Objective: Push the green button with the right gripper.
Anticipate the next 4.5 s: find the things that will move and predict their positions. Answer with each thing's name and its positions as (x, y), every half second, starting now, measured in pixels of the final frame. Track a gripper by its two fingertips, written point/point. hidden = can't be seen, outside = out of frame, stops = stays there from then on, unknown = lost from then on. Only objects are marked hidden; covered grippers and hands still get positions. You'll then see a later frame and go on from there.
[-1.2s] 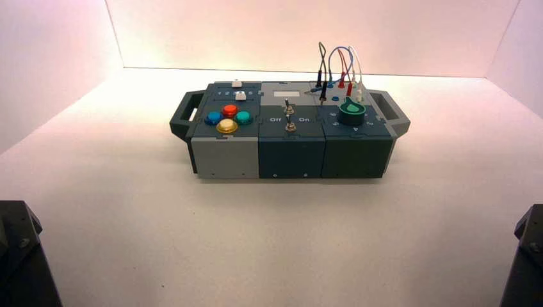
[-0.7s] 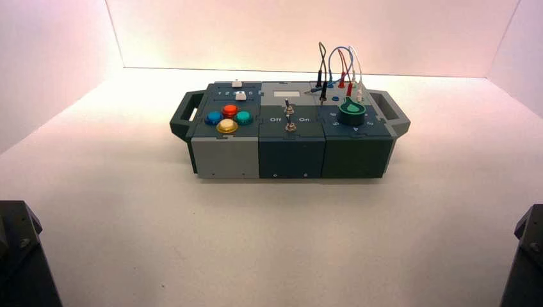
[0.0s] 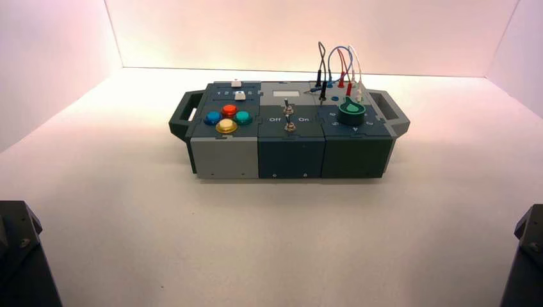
robot's left gripper: outside (132, 0)/(132, 0) (150, 16)/(150, 16) (153, 18)/(153, 18) (147, 19)/(147, 19) (147, 19)/(147, 19) (147, 20)/(147, 20) (147, 20)/(147, 20) (148, 22)/(148, 22) (149, 27)/(149, 27)
robot's right gripper: outside outside (330, 27)/(330, 27) (285, 65)/(285, 65) (266, 79)/(266, 79) (252, 90)/(252, 90) (245, 100)/(245, 100) (245, 110)/(245, 110) (248, 106)/(248, 106) (258, 82)/(258, 82)

